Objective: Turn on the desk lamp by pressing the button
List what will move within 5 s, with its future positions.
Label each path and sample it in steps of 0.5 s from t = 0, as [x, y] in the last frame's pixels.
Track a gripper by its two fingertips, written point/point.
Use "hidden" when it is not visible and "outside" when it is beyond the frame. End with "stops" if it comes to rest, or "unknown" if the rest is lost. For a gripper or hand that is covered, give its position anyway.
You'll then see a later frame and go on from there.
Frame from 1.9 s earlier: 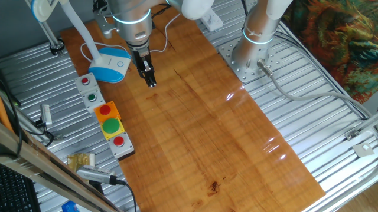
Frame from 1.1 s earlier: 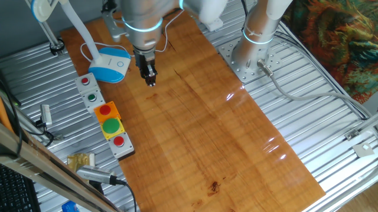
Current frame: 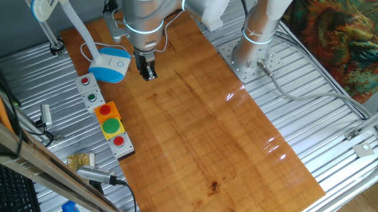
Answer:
gripper: [145, 78]/[145, 78] [143, 75]/[143, 75] [138, 68]/[138, 68] [132, 61]/[132, 61] [128, 56]/[128, 56] [125, 52]/[125, 52] [122, 44]/[122, 44] [122, 45]/[122, 45] [122, 46]/[122, 46] [121, 48]/[121, 48] [120, 54]/[120, 54]

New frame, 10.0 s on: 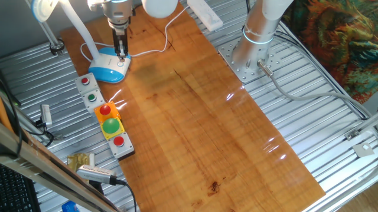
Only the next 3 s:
gripper: [123, 61]/[123, 61] [124, 63]/[124, 63] [126, 75]/[126, 75] [131, 77]/[131, 77] stops

